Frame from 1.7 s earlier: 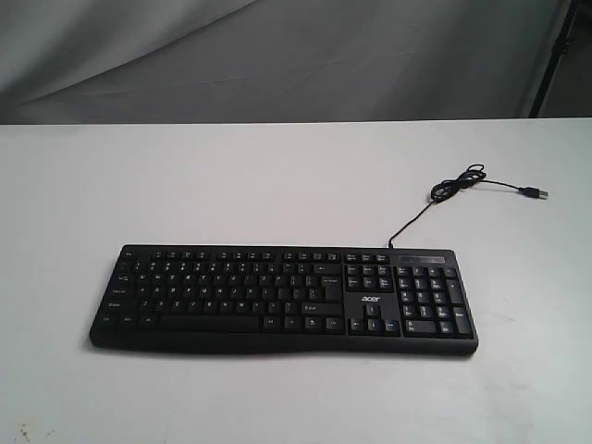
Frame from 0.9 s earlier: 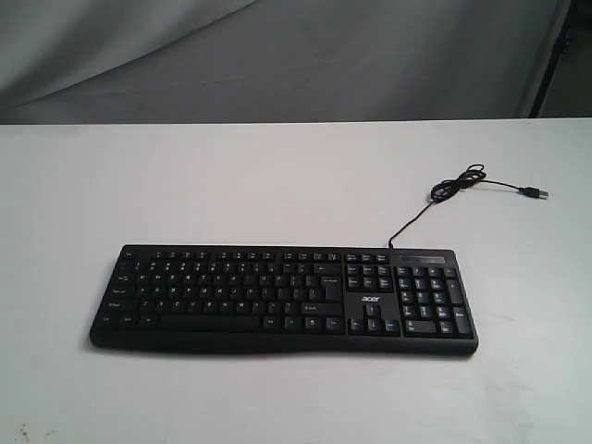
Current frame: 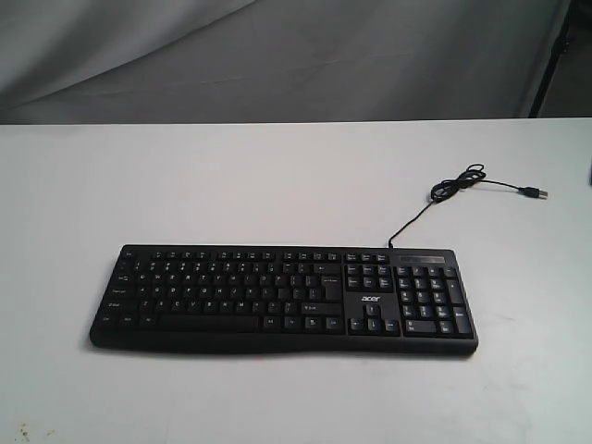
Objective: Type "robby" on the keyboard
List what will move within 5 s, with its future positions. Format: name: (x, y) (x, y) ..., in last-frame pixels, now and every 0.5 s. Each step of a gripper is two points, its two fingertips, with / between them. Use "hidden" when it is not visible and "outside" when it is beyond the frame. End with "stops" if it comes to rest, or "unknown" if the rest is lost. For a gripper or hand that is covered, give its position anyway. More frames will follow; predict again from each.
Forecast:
robot's right gripper: outside (267, 241)/(267, 241) (169, 240)/(169, 240) (175, 264)/(175, 264) (186, 265)/(186, 265) (185, 264)/(185, 264) (186, 265)/(186, 265) (186, 270)/(186, 270) (188, 248)/(188, 248) (264, 266)/(264, 266) (265, 265)/(265, 265)

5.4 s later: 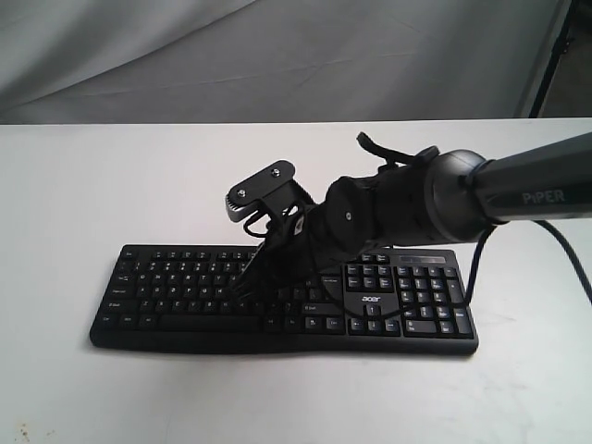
robot's right gripper: (262, 265)/(262, 265) (263, 269)/(263, 269) (264, 271)/(264, 271) (238, 246)/(238, 246) (199, 294)/(199, 294) (195, 293)/(195, 293) (201, 302)/(201, 302) (205, 296)/(205, 296) stops

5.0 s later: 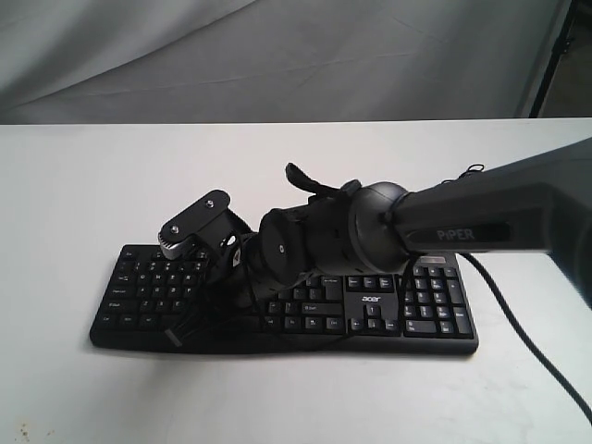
robot's right gripper: (207, 296)/(207, 296) (207, 248)/(207, 248) (211, 267)/(211, 267) (212, 269)/(212, 269) (213, 271)/(213, 271) (265, 220)/(265, 220) (352, 260)/(352, 260) (588, 205)/(588, 205) outside outside outside

